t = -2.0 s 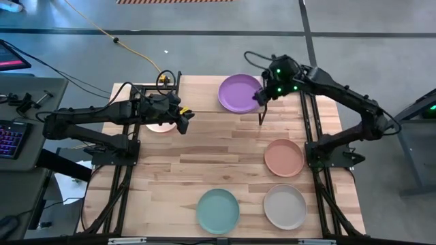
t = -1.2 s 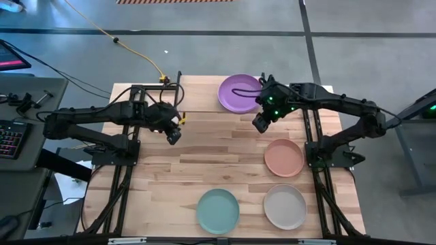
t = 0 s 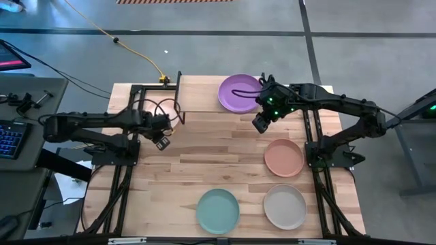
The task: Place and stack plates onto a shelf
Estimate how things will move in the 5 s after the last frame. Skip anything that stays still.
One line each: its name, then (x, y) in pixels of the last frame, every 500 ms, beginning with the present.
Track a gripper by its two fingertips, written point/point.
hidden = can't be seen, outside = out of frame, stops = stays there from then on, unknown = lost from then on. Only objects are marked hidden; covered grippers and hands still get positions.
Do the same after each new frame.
pale pink plate: (161, 116) (161, 116) (161, 116) (159, 116) (157, 116) (153, 119) (149, 118) (147, 111) (156, 89) (181, 71) (188, 78)
robot's left gripper: (158, 134)/(160, 137) (163, 133)/(166, 135) (164, 130)/(167, 133) (163, 132)/(165, 134) (164, 133)/(165, 134) (164, 134)/(164, 134) (159, 134)/(159, 134) (159, 127)/(159, 127) (162, 106)/(162, 106) (187, 94)/(187, 94) (200, 103)/(200, 103)

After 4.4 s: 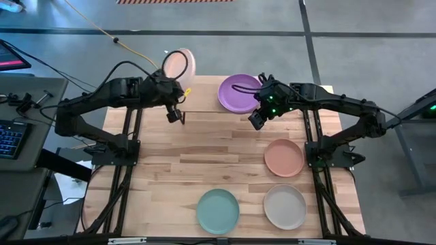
pale pink plate: (179, 69) (187, 76) (194, 83) (199, 88) (200, 90) (198, 91) stops
robot's left gripper: (183, 93)/(183, 93) (198, 102)/(198, 102) (202, 106)/(202, 106) (198, 106)/(198, 106) (198, 108)/(198, 108) (198, 108)/(198, 110) (199, 102)/(199, 105) (195, 122)/(196, 126) (190, 143)/(189, 146) (187, 153)/(186, 157) (186, 161)/(185, 164)
robot's right gripper: (249, 119)/(252, 116) (249, 118)/(252, 115) (249, 118)/(252, 115) (249, 118)/(252, 115) (249, 118)/(252, 115) (249, 118)/(252, 115) (249, 119)/(252, 116) (251, 133)/(254, 129) (259, 154)/(263, 151) (266, 178)/(268, 172) (270, 191)/(268, 184)

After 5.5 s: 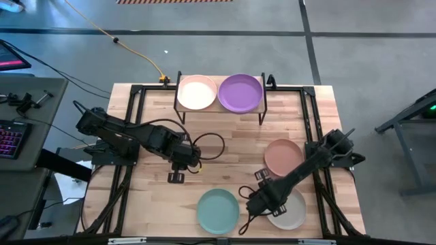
grey plate: (285, 207) (286, 208) (287, 209) (285, 208) (275, 199) (262, 184) (259, 168) (258, 160) (255, 155) (252, 148) (246, 142)
robot's left gripper: (187, 161)/(187, 165) (189, 161)/(188, 165) (189, 161)/(188, 165) (189, 161)/(188, 165) (189, 161)/(188, 165) (190, 158)/(189, 162) (191, 156)/(191, 159) (191, 152)/(192, 156) (194, 140)/(197, 146) (195, 134)/(197, 140) (192, 138)/(195, 143)
robot's right gripper: (269, 195)/(266, 189) (271, 197)/(268, 191) (271, 195)/(268, 189) (274, 192)/(274, 191) (271, 188)/(271, 188) (267, 166)/(267, 166) (268, 149)/(268, 149) (269, 142)/(269, 142) (268, 138)/(268, 138) (268, 133)/(268, 133) (263, 128)/(263, 128)

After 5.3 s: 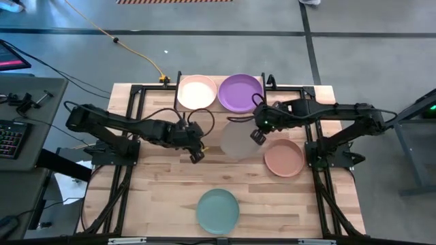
grey plate: (241, 139) (237, 135) (234, 133) (231, 133) (231, 132) (231, 132) (231, 132) (226, 122) (210, 98) (198, 80) (199, 83)
robot's left gripper: (200, 139)/(202, 144) (212, 140)/(215, 145) (213, 137)/(216, 141) (216, 133)/(218, 135) (216, 132)/(216, 132) (216, 132)/(217, 133) (216, 134)/(217, 135) (206, 120)/(206, 120) (188, 87)/(188, 87) (180, 87)/(181, 87) (182, 91)/(183, 91)
robot's right gripper: (257, 125)/(257, 125) (253, 121)/(253, 121) (251, 120)/(251, 120) (250, 120)/(250, 120) (251, 120)/(251, 120) (250, 121)/(250, 120) (246, 124)/(249, 121) (253, 115)/(256, 112) stops

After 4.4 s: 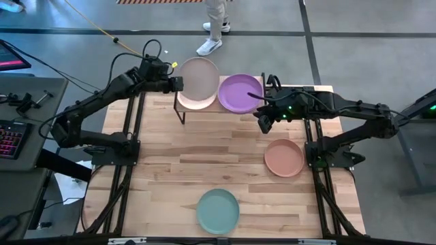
grey plate: (198, 79) (199, 82) (199, 85) (200, 88) (200, 89) (200, 90) (196, 91) (202, 91) stops
robot's left gripper: (182, 85)/(183, 85) (181, 91)/(182, 90) (184, 91)/(185, 91) (185, 94)/(188, 94) (187, 96)/(189, 95) (186, 94)/(189, 94) (180, 91)/(183, 91) (187, 96)/(190, 96) (182, 92)/(185, 92) (180, 95)/(184, 96) (180, 95)/(184, 96)

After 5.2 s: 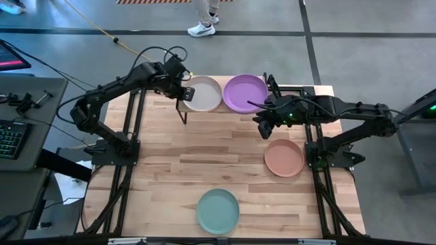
robot's left gripper: (182, 98)/(186, 98) (181, 93)/(185, 94) (178, 107)/(181, 109) (180, 123)/(182, 126) (179, 127)/(182, 130) stops
robot's right gripper: (253, 118)/(256, 115) (254, 119)/(257, 115) (268, 137)/(271, 133) (264, 159)/(266, 155) (272, 165)/(275, 161) (269, 168)/(272, 166) (266, 167)/(270, 164) (266, 167)/(269, 165) (266, 165)/(267, 165) (265, 162)/(265, 162) (264, 167)/(266, 164)

